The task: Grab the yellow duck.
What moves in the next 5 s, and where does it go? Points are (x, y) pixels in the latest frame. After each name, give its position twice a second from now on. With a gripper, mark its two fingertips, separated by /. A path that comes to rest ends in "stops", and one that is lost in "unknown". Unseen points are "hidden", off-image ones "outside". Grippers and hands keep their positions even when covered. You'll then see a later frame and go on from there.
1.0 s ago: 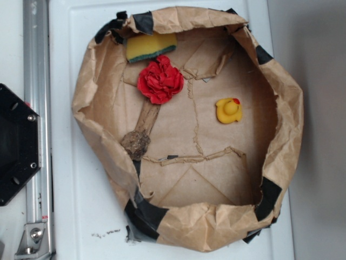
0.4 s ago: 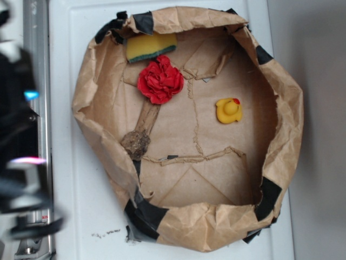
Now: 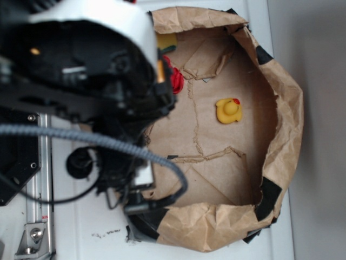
yellow rubber duck: (229, 110) (229, 110) (229, 110) (229, 110) (229, 110) (230, 110) (231, 109) (238, 105) (244, 101) stops
black robot gripper: (111, 111)/(159, 114) (148, 99)/(196, 97) (185, 87)/(232, 81) (188, 87)/(235, 81) (195, 97)/(238, 91) (203, 97)/(245, 93) (212, 96)/(251, 94) (218, 95)/(247, 94) (224, 93)/(242, 94) (222, 93)/(243, 96) (210, 89)/(253, 94)

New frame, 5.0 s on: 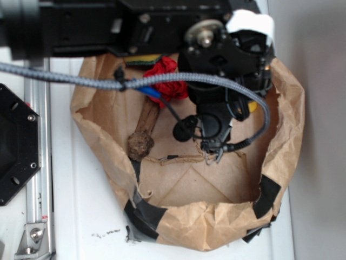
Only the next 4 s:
yellow rubber duck: (246, 100) (246, 100) (246, 100) hidden hidden hidden (237, 128) (234, 135) hidden
black robot gripper: (210, 89)/(253, 94) (214, 89)/(256, 89) (217, 93)/(259, 91) (227, 105)/(265, 101) (235, 103)/(262, 100) (235, 105)/(257, 104) (224, 122)/(248, 127) (222, 131)/(246, 133) (216, 128)/(241, 128)

